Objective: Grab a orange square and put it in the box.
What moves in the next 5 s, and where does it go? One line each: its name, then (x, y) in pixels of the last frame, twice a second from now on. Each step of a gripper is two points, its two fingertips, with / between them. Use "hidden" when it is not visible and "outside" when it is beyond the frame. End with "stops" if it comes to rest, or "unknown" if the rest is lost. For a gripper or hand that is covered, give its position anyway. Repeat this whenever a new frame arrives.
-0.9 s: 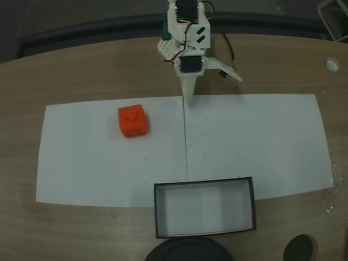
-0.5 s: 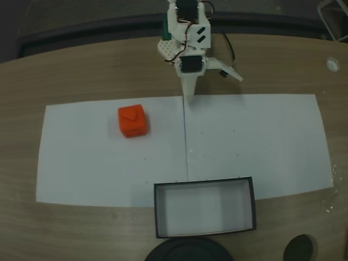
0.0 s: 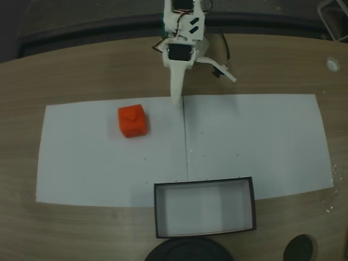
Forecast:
orange cube: (133, 121) (133, 121) (133, 121) (133, 121) (140, 121) (178, 133) (209, 179) (207, 204) (201, 210) stops
gripper: (171, 106)/(174, 104) (135, 94)/(151, 79) (134, 113)/(150, 84) (127, 118)/(141, 88) (127, 135)/(132, 120) (213, 139)/(206, 127) (236, 201)/(229, 187) (214, 214)/(210, 191) (222, 177)/(221, 171) (218, 18)/(218, 18) (208, 23)/(208, 23)

